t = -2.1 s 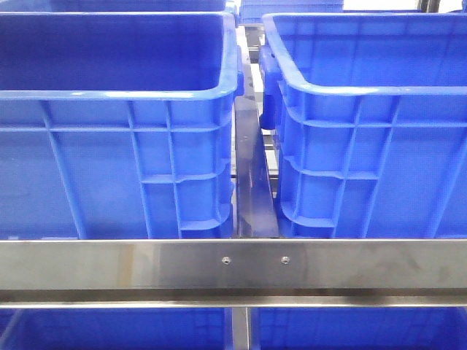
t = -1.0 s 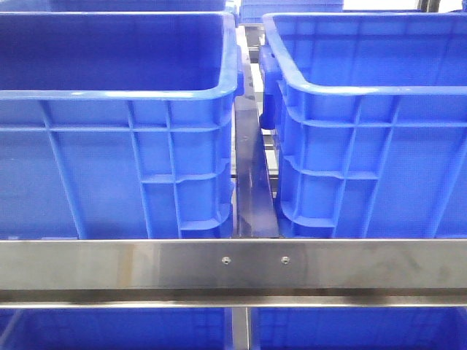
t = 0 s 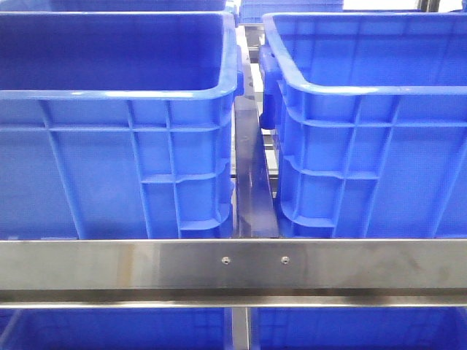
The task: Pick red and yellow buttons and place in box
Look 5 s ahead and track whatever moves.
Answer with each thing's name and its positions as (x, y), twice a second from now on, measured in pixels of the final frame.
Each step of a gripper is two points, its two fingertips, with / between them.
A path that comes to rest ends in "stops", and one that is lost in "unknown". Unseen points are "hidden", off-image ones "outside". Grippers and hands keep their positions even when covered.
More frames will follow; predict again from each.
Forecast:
left gripper: outside (0, 13)/(10, 11) (21, 47)/(39, 44) (46, 89)/(74, 86) (70, 116)/(104, 112) (82, 82)/(112, 77) (95, 48)/(121, 41) outside outside outside outside

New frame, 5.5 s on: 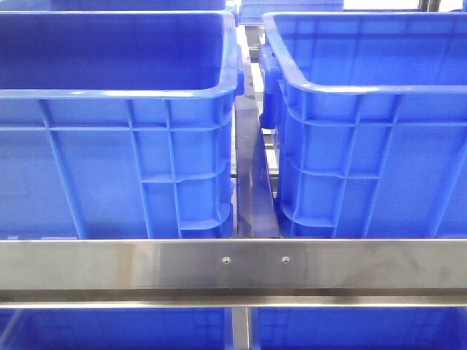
right gripper: outside outside outside outside outside outside outside outside outside (367, 77)/(390, 78) (367, 90)/(392, 91)

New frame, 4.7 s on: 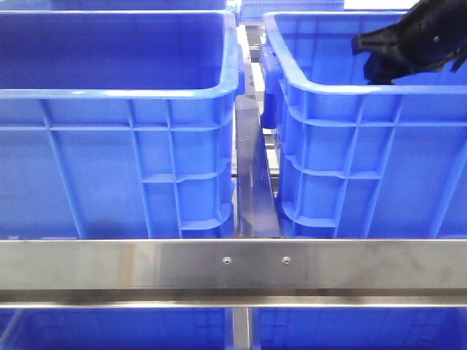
left gripper: outside outside outside outside outside outside outside outside outside (0, 104)/(16, 113) (0, 119)/(17, 127)
right gripper: (367, 77)/(390, 78) (367, 96)/(394, 96) (364, 77)/(404, 76) outside outside outside outside outside outside outside outside

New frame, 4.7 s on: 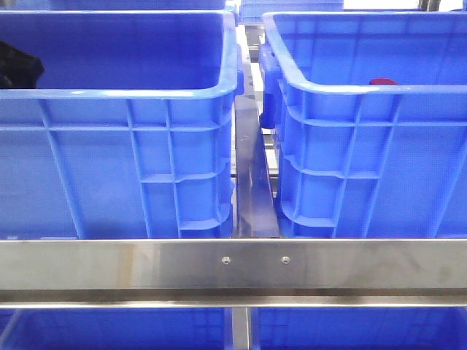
left gripper: (0, 104)/(16, 113) (0, 130)/(18, 136) (0, 131)/(15, 136) outside outside outside outside outside outside outside outside

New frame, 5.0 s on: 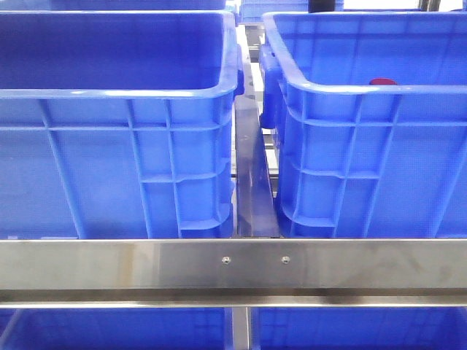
right gripper: outside outside outside outside outside outside (460, 55)/(466, 57) (448, 75)/(466, 77) (442, 95)/(466, 96) (437, 78)/(466, 79) (440, 33)/(466, 33)

